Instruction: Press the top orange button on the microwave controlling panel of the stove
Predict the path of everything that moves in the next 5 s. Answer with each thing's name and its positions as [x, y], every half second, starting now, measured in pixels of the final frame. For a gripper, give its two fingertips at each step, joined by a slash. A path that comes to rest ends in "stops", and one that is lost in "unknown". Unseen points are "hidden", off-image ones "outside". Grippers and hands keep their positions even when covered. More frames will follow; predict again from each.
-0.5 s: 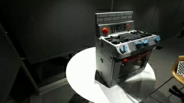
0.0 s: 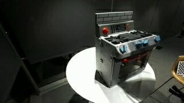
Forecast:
black robot gripper: outside outside outside outside outside [174, 27]/[181, 25] [160, 20]/[168, 18] [149, 20]/[158, 17] [143, 22]/[152, 19] [141, 23]/[150, 20] [140, 23]/[149, 19]

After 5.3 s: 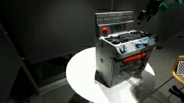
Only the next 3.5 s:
black robot gripper: [139, 24]/[147, 21] [136, 25]/[145, 22] [133, 26]/[142, 23] [131, 26]/[140, 23] [130, 25]/[138, 23] [129, 26]/[137, 23] [129, 26]/[137, 23] [133, 25]/[143, 23]

